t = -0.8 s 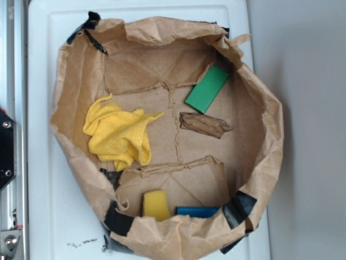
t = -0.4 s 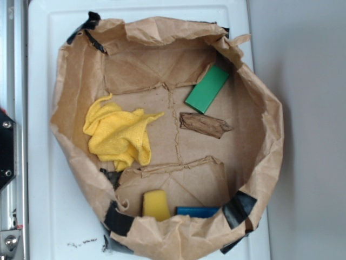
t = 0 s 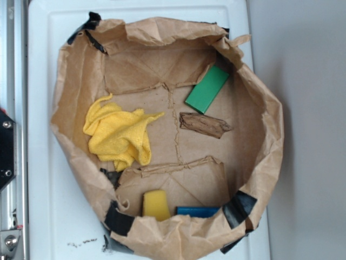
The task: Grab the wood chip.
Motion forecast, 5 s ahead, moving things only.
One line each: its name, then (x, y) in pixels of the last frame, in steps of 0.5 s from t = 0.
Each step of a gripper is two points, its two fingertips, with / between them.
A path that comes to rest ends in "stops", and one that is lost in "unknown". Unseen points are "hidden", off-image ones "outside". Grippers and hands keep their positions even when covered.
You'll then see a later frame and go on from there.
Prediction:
black robot gripper: outside outside (129, 120)/(135, 70) (142, 124)/(148, 77) (150, 130)/(157, 86) (165, 141)/(172, 99) (202, 145)/(210, 106) (208, 144)/(217, 106) (208, 143)/(221, 107) (200, 139)/(218, 106) (203, 137)/(223, 104)

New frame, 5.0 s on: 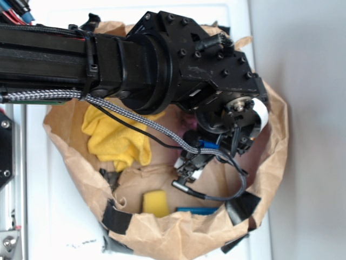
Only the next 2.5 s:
black robot gripper: (203, 137)/(223, 104) (212, 124)/(232, 90) (210, 115)/(230, 81) (191, 114)/(211, 79) (189, 128)/(207, 97) (192, 134)/(207, 107)

